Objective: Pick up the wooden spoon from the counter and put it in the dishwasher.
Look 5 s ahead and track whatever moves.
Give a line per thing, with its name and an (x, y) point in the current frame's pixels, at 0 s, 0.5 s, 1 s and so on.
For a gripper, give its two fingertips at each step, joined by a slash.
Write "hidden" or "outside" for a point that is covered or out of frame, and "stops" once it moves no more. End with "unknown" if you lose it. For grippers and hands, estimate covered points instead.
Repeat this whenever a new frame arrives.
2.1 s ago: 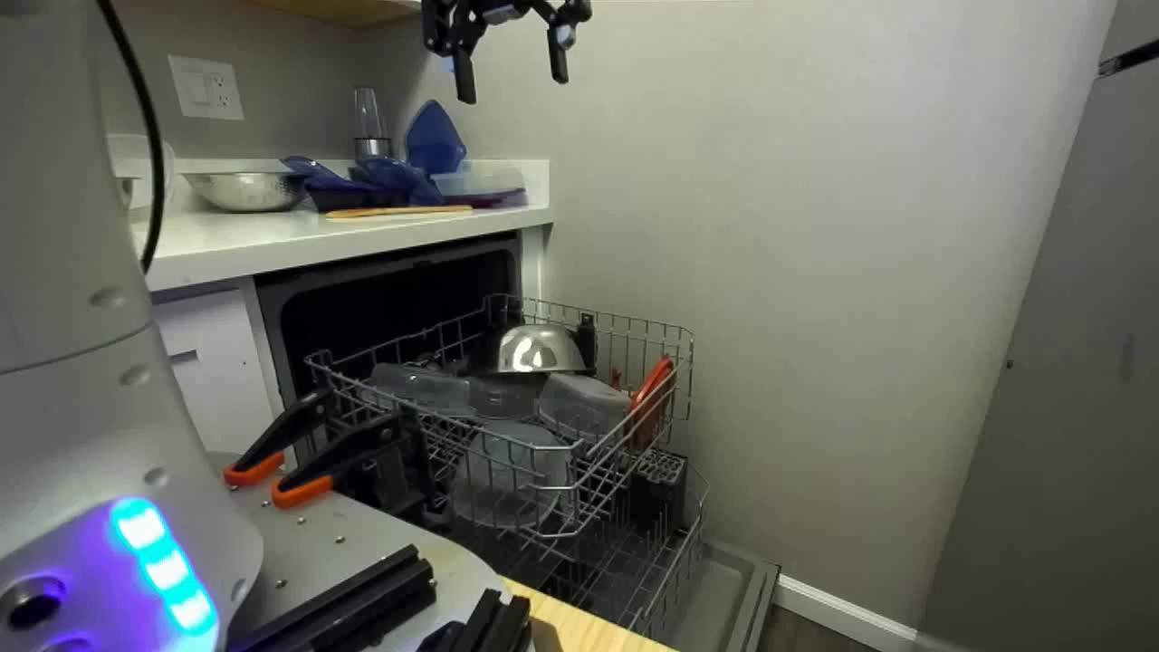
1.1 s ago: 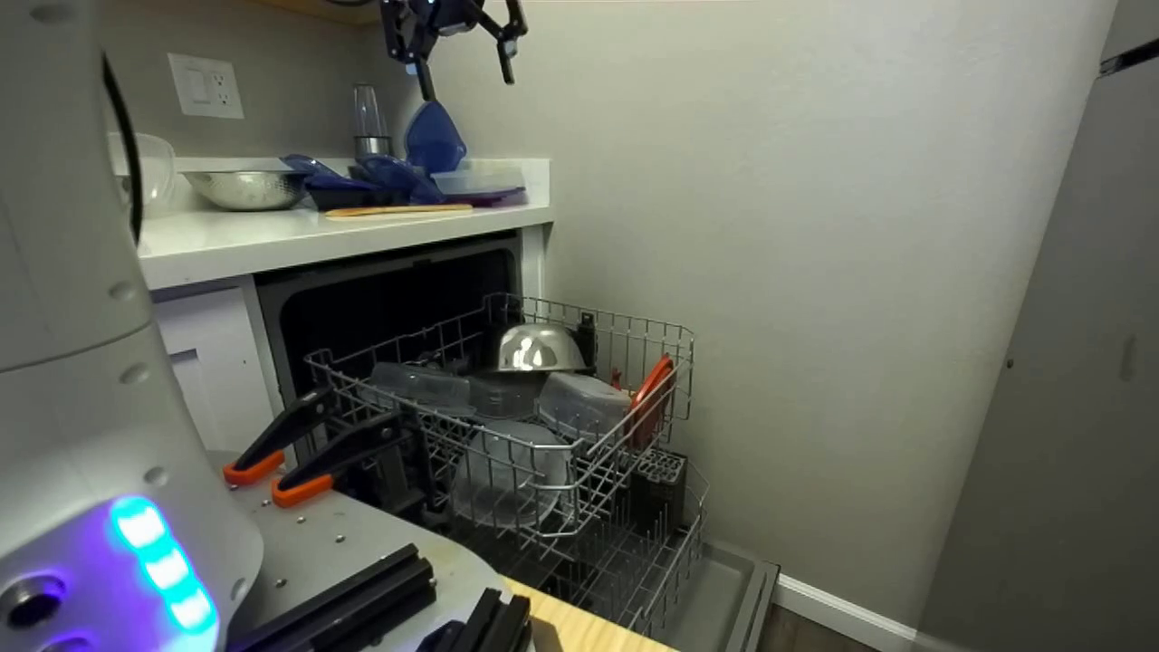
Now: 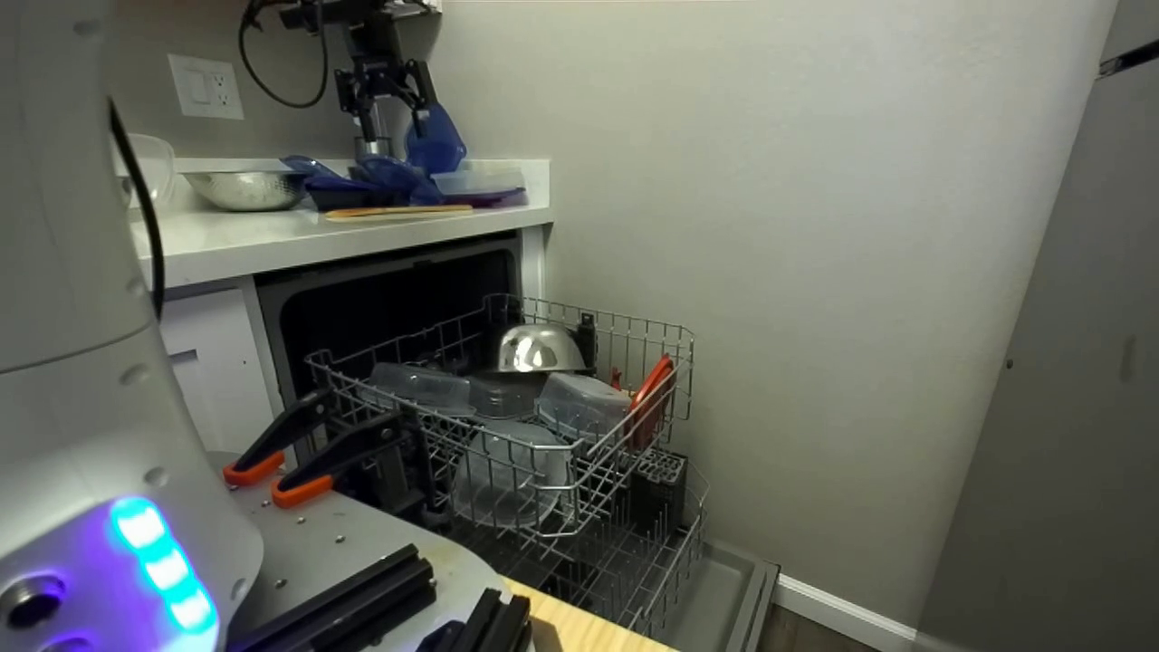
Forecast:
gripper: (421, 139)/(374, 143) (418, 146)/(373, 150) (419, 149)/(374, 151) (433, 201)/(393, 196) (415, 173)/(378, 159) (402, 172)/(366, 157) (416, 160)/(380, 151) (425, 166)/(388, 162) (425, 191)/(391, 187) (420, 202)/(386, 199) (414, 207)/(382, 206)

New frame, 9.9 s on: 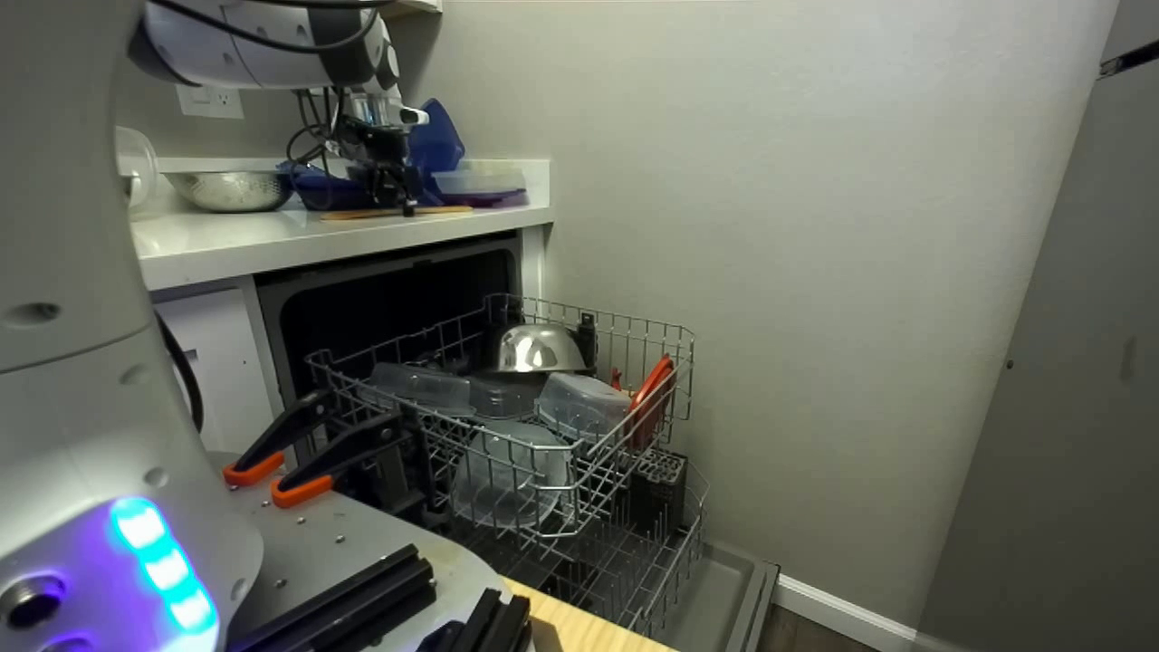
wooden spoon: (388, 212) (393, 214) (410, 192) (428, 168) (444, 167) (457, 185) (471, 203) stops
gripper: (410, 221)/(390, 219) (407, 222)/(399, 221) (422, 214)/(415, 213) (443, 179)/(437, 179) (461, 173)/(455, 172) (474, 186)/(469, 184) (479, 213)/(477, 209) (471, 209)/(469, 205) (440, 194)/(438, 191) (444, 184)/(434, 176) (444, 180)/(432, 171)

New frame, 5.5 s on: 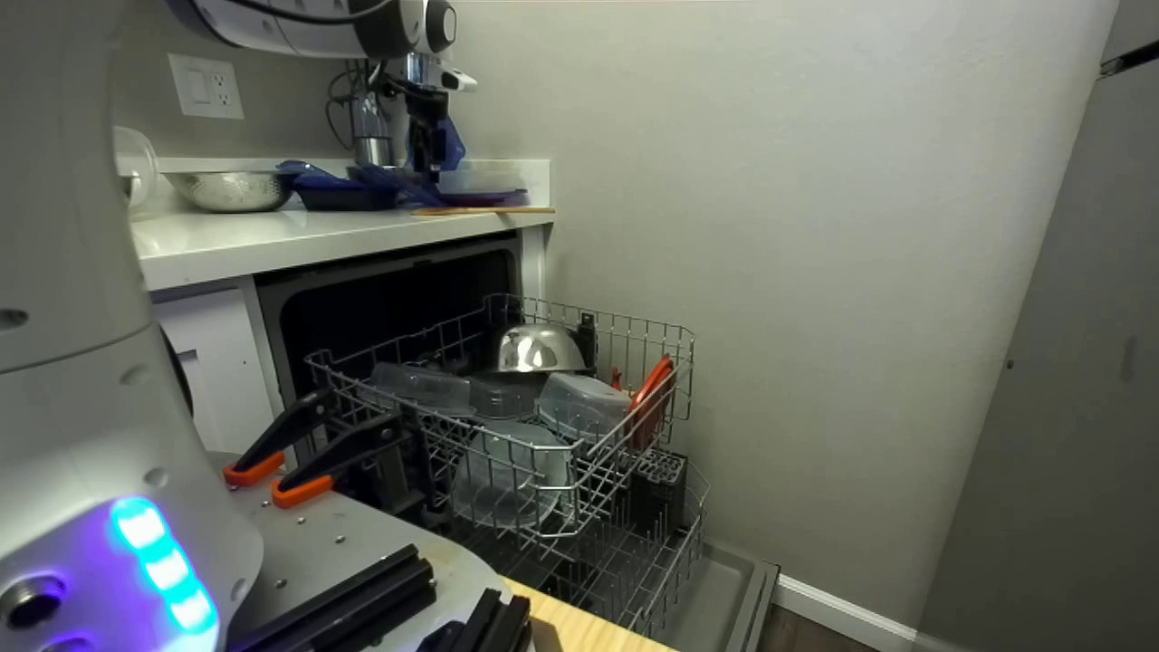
wooden spoon: (476, 210) (476, 210) (476, 210) (476, 210) (476, 210) (476, 210) (476, 210) (470, 205) (458, 193) (446, 181) (431, 152)
gripper: (433, 183)/(421, 174) (458, 184)/(450, 176) (479, 195)/(478, 185) (503, 214)/(507, 200) (533, 209)/(535, 191) (531, 223)/(533, 204) (529, 236)/(531, 221) (529, 235)/(530, 230) (530, 233)/(530, 232) (506, 209)/(506, 208) (488, 155)/(488, 155)

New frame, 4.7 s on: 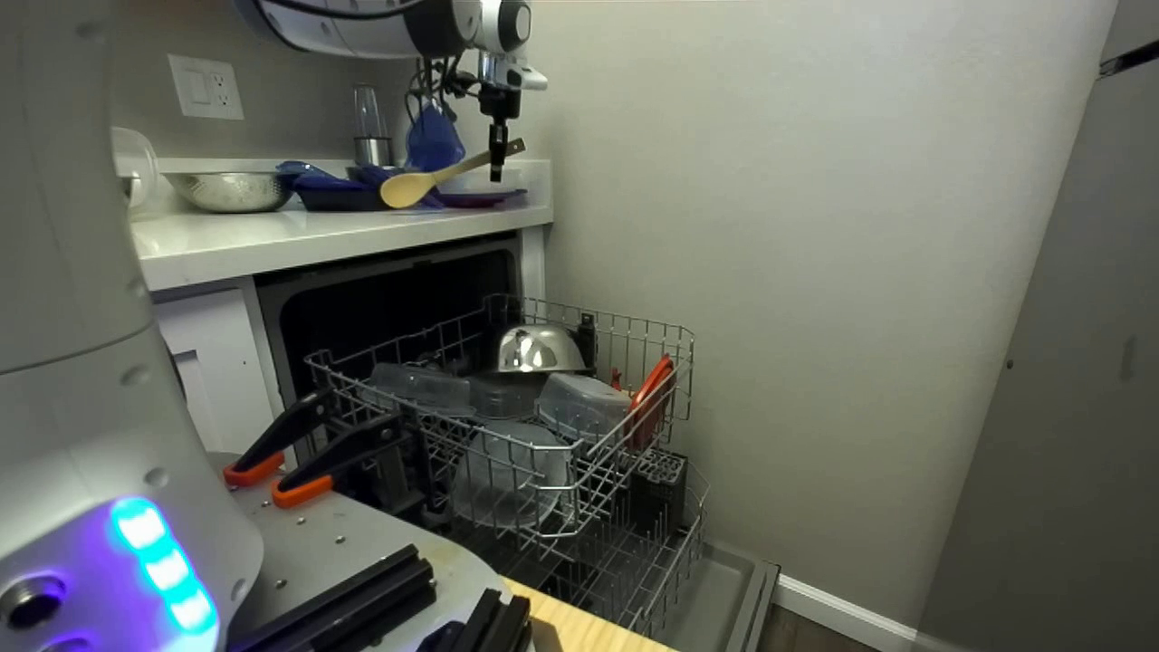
wooden spoon: (440, 176) (423, 131) (445, 124) (470, 144) (489, 185) (507, 229) (521, 250) (532, 257) (532, 257) (528, 265) (549, 270)
gripper: (496, 183)/(496, 183) (484, 139)/(484, 139) (507, 133)/(507, 133) (534, 149)/(534, 149) (537, 213)/(537, 213) (560, 251)/(560, 251) (591, 255)/(591, 255) (592, 264)/(592, 264) (591, 264)/(592, 264) (586, 270)/(586, 270) (592, 296)/(593, 296)

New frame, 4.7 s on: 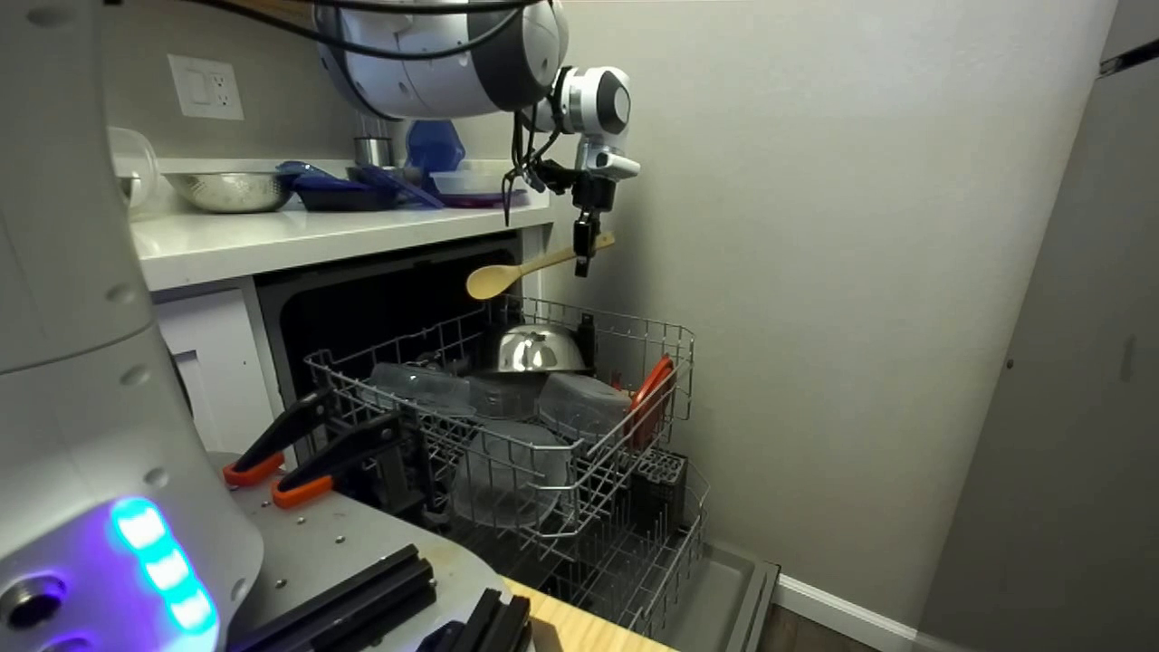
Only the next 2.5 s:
wooden spoon: (527, 268) (559, 271) (592, 273) (599, 303) (602, 338) (605, 373)
gripper: (582, 278)/(582, 278) (602, 302)/(603, 302) (624, 298)/(625, 298) (626, 302)/(628, 302) (631, 318)/(633, 318) (626, 322)/(635, 321)

